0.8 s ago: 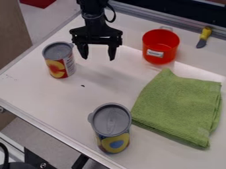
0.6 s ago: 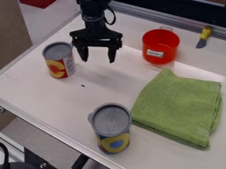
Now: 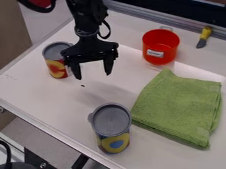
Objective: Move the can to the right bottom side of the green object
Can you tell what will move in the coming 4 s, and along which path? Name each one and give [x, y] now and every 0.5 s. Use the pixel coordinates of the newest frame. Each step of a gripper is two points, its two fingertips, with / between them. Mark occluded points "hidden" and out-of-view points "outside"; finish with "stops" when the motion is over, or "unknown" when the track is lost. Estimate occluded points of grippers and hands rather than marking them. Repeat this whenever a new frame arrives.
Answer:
blue and yellow can: [111, 128] [111, 128] [111, 128] [112, 129] [117, 131] [135, 135] [146, 138] [150, 139] [150, 139]
black robot gripper: [79, 79]/[108, 74] [80, 105]/[107, 93] [81, 122]/[105, 106] [84, 131]/[105, 111] [94, 135]/[113, 114] [110, 141]/[127, 118] [121, 143]/[138, 119] [115, 134]/[133, 111] [99, 114]/[121, 94]

